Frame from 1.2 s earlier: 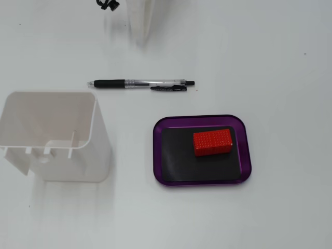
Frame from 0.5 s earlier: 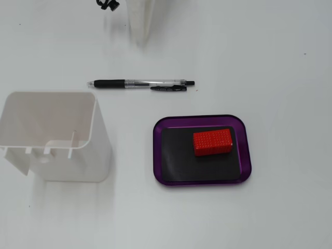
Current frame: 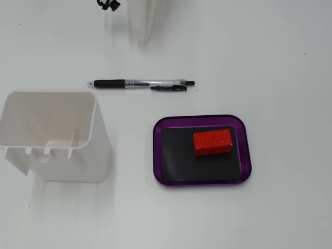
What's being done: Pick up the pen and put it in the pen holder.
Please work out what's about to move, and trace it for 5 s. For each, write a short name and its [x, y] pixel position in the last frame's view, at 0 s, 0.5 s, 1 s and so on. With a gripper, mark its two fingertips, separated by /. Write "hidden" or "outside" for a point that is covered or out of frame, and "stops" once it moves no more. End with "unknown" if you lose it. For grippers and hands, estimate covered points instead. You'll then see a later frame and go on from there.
white robot gripper: [141, 45]/[144, 42] [140, 50]/[142, 46] [149, 52]/[150, 48] [155, 66]/[155, 59] [153, 91]/[152, 78] [143, 96]/[142, 79] [147, 97]/[146, 79] [151, 93]/[150, 79] [153, 88]/[152, 79] [146, 90]/[146, 80] [137, 89]/[137, 79]

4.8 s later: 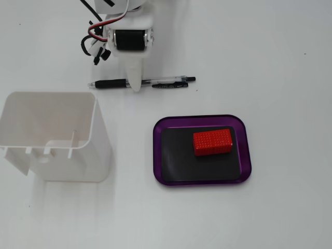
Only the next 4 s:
black and clear pen: [142, 82] [143, 79] [135, 53] [74, 31] [10, 41] [29, 56] [48, 69] [73, 81] [74, 80]
white robot gripper: [136, 91]/[136, 80] [138, 86]/[138, 77] [127, 55]/[130, 47] [64, 25]/[71, 20] [5, 37]/[10, 33] [17, 54]/[26, 48] [15, 62]/[28, 53] [12, 45]/[36, 34] [19, 12]/[48, 3]

